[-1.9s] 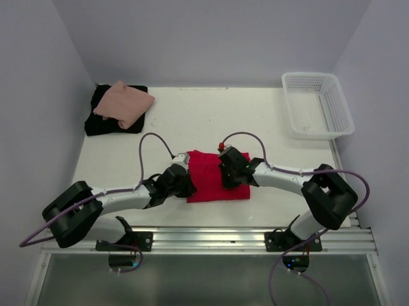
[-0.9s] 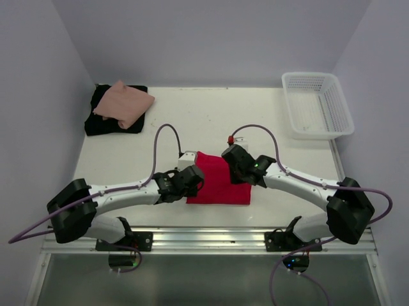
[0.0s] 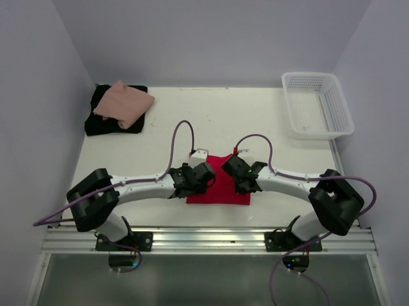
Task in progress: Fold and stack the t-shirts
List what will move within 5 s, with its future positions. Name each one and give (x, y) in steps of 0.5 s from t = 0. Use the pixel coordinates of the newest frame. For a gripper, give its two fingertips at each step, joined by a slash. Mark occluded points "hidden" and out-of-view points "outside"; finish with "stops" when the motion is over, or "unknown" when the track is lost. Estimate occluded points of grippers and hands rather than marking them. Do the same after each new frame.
red t-shirt: (219, 179) (218, 178) (220, 177) (222, 176) (221, 180) (211, 175) (187, 152) (164, 121) (139, 88) (117, 84) (117, 102)
robot's left gripper: (190, 182)/(202, 184) (185, 183)/(201, 186) (191, 172)/(207, 172) (212, 172)/(223, 175) (222, 181)/(224, 182) (205, 169)/(208, 170) (181, 151)/(184, 151) (162, 113)/(165, 112) (136, 82)/(139, 81) (108, 71)/(110, 69) (108, 112)/(110, 110)
robot's right gripper: (243, 189)/(243, 189) (242, 188)/(242, 188) (240, 187)/(240, 187) (240, 187)/(240, 187) (239, 187)/(240, 187) (239, 187)/(247, 186) (245, 186)/(254, 185) (246, 187)/(254, 186) (249, 191)/(256, 190) (249, 192)/(256, 191) (246, 191)/(253, 191)

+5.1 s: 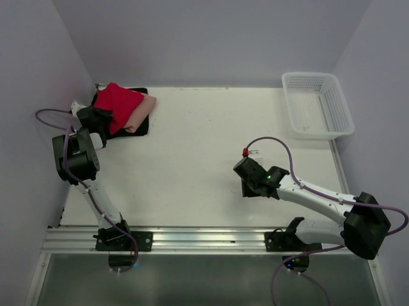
red t-shirt: (118, 106) (113, 90) (127, 92) (132, 100) (127, 100) (126, 102) (125, 104) (126, 105) (128, 103) stops
robot's left gripper: (109, 114)/(111, 112) (107, 93)/(109, 91) (122, 84)/(123, 82) (127, 103)/(129, 101) (120, 99)/(121, 97) (116, 102)/(118, 100) (89, 93)/(100, 76) (120, 90)/(120, 90) (129, 95)/(129, 95) (133, 92)/(133, 92) (120, 84)/(120, 84)

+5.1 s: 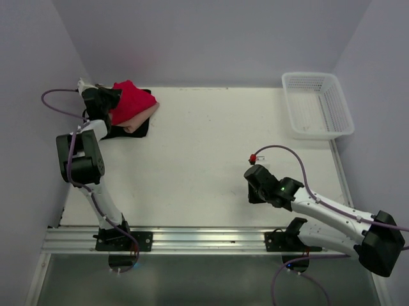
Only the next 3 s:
robot's left gripper: (121, 90)/(121, 90) (121, 112)/(121, 112) (118, 98)/(118, 98) (119, 112)/(119, 112) (117, 82)/(133, 74) (145, 121)/(162, 122) (152, 148)/(168, 153)
robot's right gripper: (249, 196)/(250, 196) (249, 196)/(251, 196) (249, 196)/(250, 196) (244, 196)/(255, 195) (235, 191)/(256, 188) (232, 187)/(254, 183) (228, 182)/(249, 176)

